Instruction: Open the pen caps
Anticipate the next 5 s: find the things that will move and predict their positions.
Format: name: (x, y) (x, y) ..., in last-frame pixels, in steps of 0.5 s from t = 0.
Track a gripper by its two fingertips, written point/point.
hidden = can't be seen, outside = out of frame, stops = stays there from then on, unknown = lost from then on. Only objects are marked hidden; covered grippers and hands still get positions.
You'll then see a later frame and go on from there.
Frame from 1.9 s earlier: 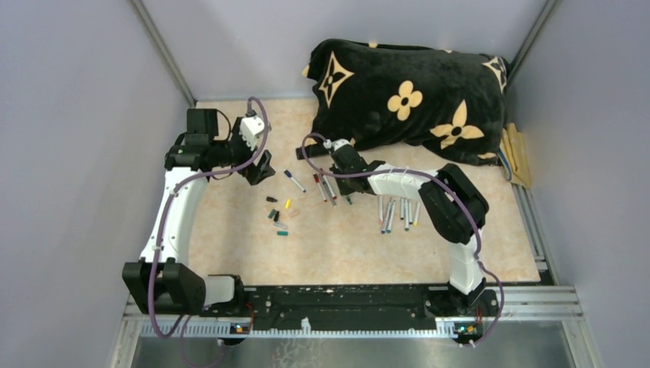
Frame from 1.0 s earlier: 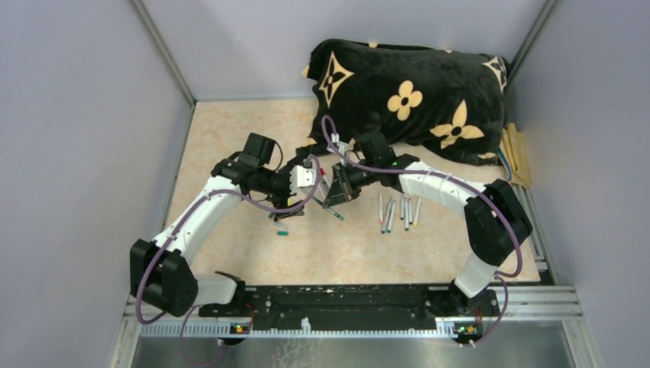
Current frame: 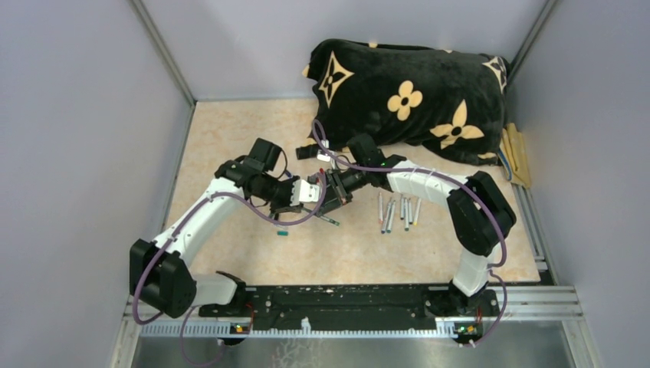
green pen: (324, 218) (328, 209) (333, 210) (351, 213) (367, 198) (368, 201) (366, 209) stops
robot's left gripper: (302, 205)/(301, 211) (302, 205)/(302, 208) (303, 203)/(303, 206) (279, 192)/(279, 195) (278, 193)/(278, 195) (280, 198)/(280, 201) (280, 199)/(281, 202) (278, 194)/(283, 208) (252, 143)/(269, 167) (244, 142)/(263, 164) (250, 143)/(268, 165)
robot's right gripper: (317, 214)/(317, 214) (309, 217)/(311, 217) (314, 217)/(314, 217) (339, 224)/(339, 224) (358, 199)/(359, 199) (362, 198)/(366, 198) (367, 201)/(371, 201) (369, 196)/(374, 195) (330, 176)/(335, 174) (326, 184)/(328, 183) (328, 185)/(330, 184)

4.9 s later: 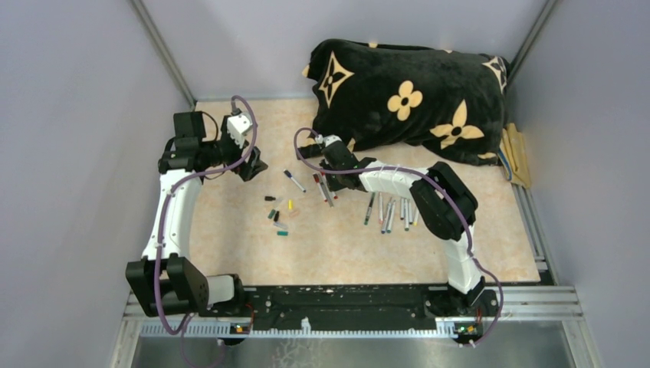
white marker with red ends: (328, 183) (331, 183) (328, 180) (320, 209) (316, 213) (320, 214) (341, 215) (372, 201) (393, 200) (395, 207) (392, 208)
robot's left gripper: (249, 143)/(267, 165) (257, 152)/(272, 174) (279, 170)/(287, 197) (297, 186)/(295, 215) (298, 205)/(297, 210) (298, 206)/(297, 210) (288, 194)/(288, 198) (277, 189)/(278, 193) (275, 191)/(277, 194) (278, 189)/(280, 194) (279, 188)/(283, 195)
robot's right gripper: (328, 185)/(329, 184) (332, 186)/(333, 186) (329, 184)/(329, 184) (318, 209)/(318, 209) (313, 214)/(313, 214) (306, 217)/(306, 217) (331, 219)/(331, 219) (367, 200)/(367, 200) (391, 200)/(392, 200) stops

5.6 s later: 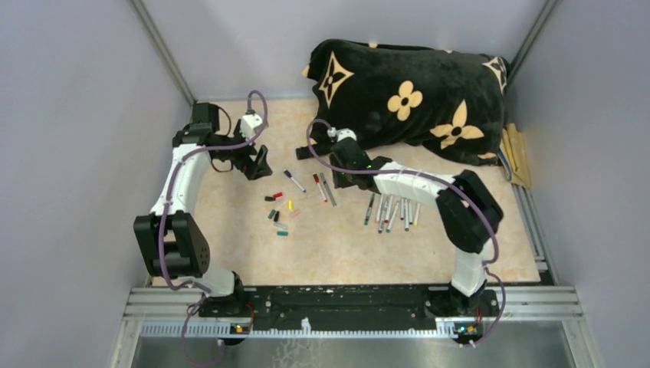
grey pen: (328, 189) (331, 190) (337, 194) (336, 205) (326, 212) (324, 213) (324, 212) (333, 208) (345, 202) (355, 199) (362, 203)
robot's left gripper: (257, 153)/(272, 172) (252, 154)/(267, 172) (253, 155)/(267, 173) (279, 180)/(285, 205) (305, 193)/(301, 219) (304, 210)/(304, 211) (304, 207)/(304, 209) (307, 198)/(307, 200) (289, 191)/(289, 193) (291, 193)/(292, 195) (291, 192)/(295, 201)
robot's right gripper: (334, 180)/(340, 178) (326, 186)/(330, 185) (333, 191)/(333, 191) (332, 192)/(332, 192) (317, 207)/(317, 207) (313, 210)/(313, 210) (311, 212)/(311, 212) (324, 209)/(324, 209) (348, 211)/(348, 211) (354, 196)/(354, 196) (362, 196)/(362, 196)

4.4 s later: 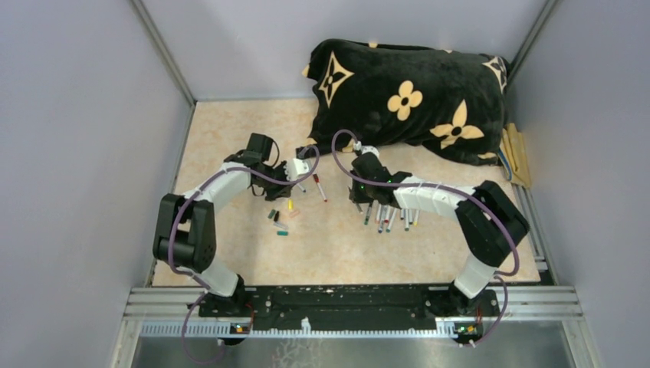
grey pen: (354, 198) (361, 202) (367, 206) stops
slim white and red pen: (320, 188) (320, 188) (320, 188) (320, 188) (320, 188) (320, 188) (326, 202) (315, 216) (309, 218) (313, 216) (333, 220)
dark red cap: (316, 178) (316, 178) (316, 178) (316, 178) hidden hidden (320, 194) (304, 209) hidden hidden hidden
robot's left gripper: (290, 193)/(290, 195) (292, 193)/(295, 200) (289, 184)/(294, 195) (274, 150)/(283, 164) (256, 145)/(271, 165) (248, 141)/(264, 161) (261, 159)/(272, 181) (300, 191)/(298, 219) (301, 207)/(298, 221) (301, 213)/(300, 218) (304, 208)/(303, 213)
robot's right gripper: (352, 196)/(353, 196) (362, 196)/(362, 197) (363, 198)/(366, 198) (367, 198)/(373, 198) (317, 180)/(327, 178) (316, 190)/(320, 189) (328, 201)/(328, 201) (316, 217)/(316, 217) (310, 219)/(310, 219) (306, 220)/(307, 220) (314, 217)/(314, 217)

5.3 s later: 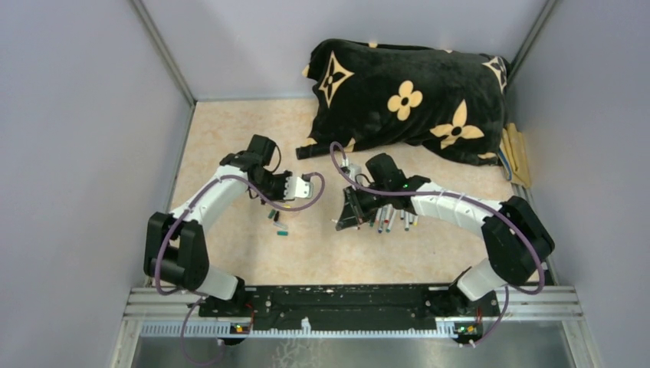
slim white and red pen: (346, 224) (350, 217) (353, 210) (356, 204) stops
white and blue marker: (295, 181) (295, 181) (295, 181) (295, 181) (295, 181) (296, 181) (307, 183) (318, 182) (313, 202) (312, 206) (313, 207)
robot's left gripper: (286, 197)/(285, 201) (279, 192)/(280, 196) (279, 187)/(281, 196) (278, 183)/(281, 192) (229, 148)/(245, 162) (235, 164)/(250, 176) (236, 165)/(250, 177) (257, 177)/(267, 194) (290, 188)/(288, 217) (299, 195)/(296, 211) (300, 201)/(298, 206)
robot's right gripper: (338, 227)/(338, 227) (350, 200)/(351, 200) (354, 200)/(357, 200) (354, 196)/(358, 196) (297, 170)/(306, 167) (292, 180)/(298, 178) (303, 181)/(303, 181) (324, 182)/(324, 182) (310, 201)/(310, 201) (309, 206)/(309, 206) (306, 208)/(306, 208)

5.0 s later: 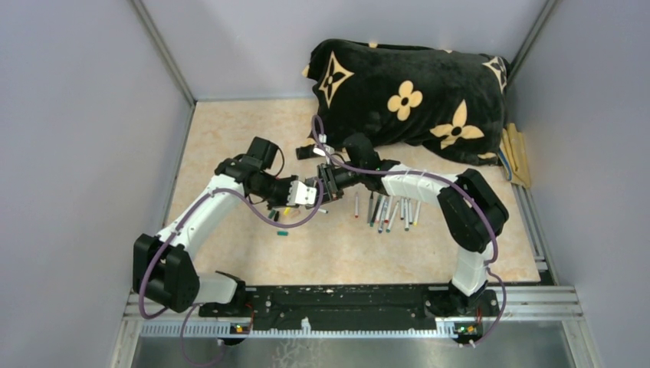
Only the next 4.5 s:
white and blue marker: (313, 207) (329, 214) (346, 221) (335, 211) (321, 204) (316, 203) (317, 202) (336, 208) (356, 212) (369, 209)
robot's left gripper: (299, 201)/(298, 206) (304, 198)/(303, 203) (280, 187)/(280, 187) (299, 180)/(296, 209) (309, 179)/(304, 210) (307, 197)/(306, 202) (306, 196)/(305, 200) (314, 192)/(313, 196) (294, 184)/(294, 188) (305, 191)/(305, 195)
robot's right gripper: (306, 208)/(306, 208) (316, 203)/(316, 203) (346, 223)/(347, 223) (334, 210)/(334, 210) (315, 201)/(316, 201) (311, 201)/(311, 201) (307, 206)/(307, 206) (319, 205)/(319, 205) (346, 215)/(347, 215) (365, 198)/(365, 198)

